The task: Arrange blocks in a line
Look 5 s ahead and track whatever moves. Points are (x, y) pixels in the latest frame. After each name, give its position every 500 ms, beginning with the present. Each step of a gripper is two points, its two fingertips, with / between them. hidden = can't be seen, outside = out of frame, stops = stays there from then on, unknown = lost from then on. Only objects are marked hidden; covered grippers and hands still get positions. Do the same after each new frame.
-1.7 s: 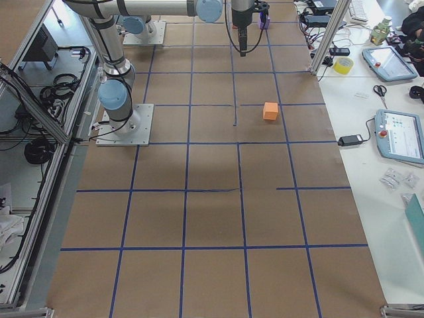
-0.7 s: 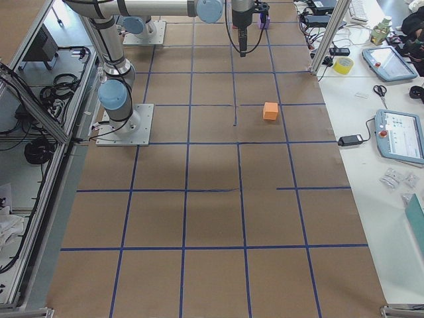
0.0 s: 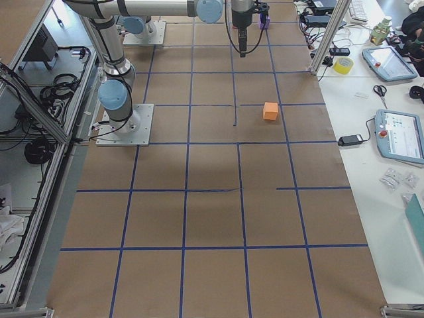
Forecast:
orange cube: (270, 111) (270, 111) (270, 111) (270, 111) (270, 111) (270, 111) (271, 109) (272, 108) (273, 106) (270, 93) (266, 79)
robot's right gripper: (242, 44)/(243, 57) (249, 50)/(249, 63) (270, 68)/(270, 81) (277, 86)/(278, 100) (272, 97)/(273, 111) (268, 101)/(270, 114) (269, 105)/(270, 118) (269, 108)/(270, 117) (272, 104)/(273, 113) (268, 83)/(270, 91) (262, 64)/(264, 72)

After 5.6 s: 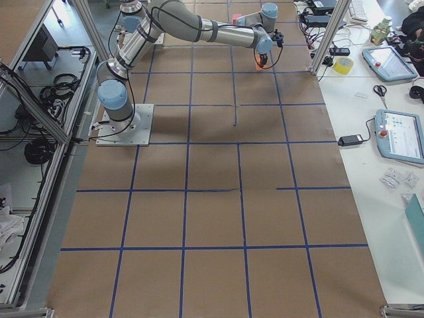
orange cube: (262, 62) (261, 64) (261, 64) (261, 64) (261, 64) (261, 64) (261, 64) (261, 64) (261, 64) (261, 59) (261, 45)
robot's left gripper: outside outside outside outside outside (243, 19)/(244, 26) (253, 43)/(255, 51) (256, 53)/(260, 63) (259, 58)/(263, 67) (259, 61)/(262, 69) (260, 51)/(262, 57)
robot's right gripper: (260, 60)/(262, 67) (259, 61)/(261, 69) (260, 56)/(263, 67) (264, 43)/(266, 54) (247, 34)/(249, 47) (232, 39)/(235, 52) (234, 38)/(236, 51) (238, 37)/(239, 51) stops

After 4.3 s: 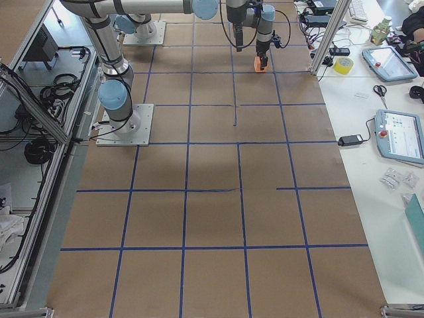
orange cube: (261, 64) (261, 50) (261, 35) (259, 25) (256, 20) (252, 15) (250, 15) (250, 18) (249, 21) stops
robot's left gripper: (259, 61)/(262, 69) (259, 58)/(262, 63) (260, 38)/(263, 44) (255, 20)/(257, 26) (253, 12)/(253, 17) (252, 13)/(252, 18) (252, 16)/(252, 21) (250, 19)/(250, 24) (249, 20)/(250, 25) (248, 12)/(249, 20) outside/(242, 3)

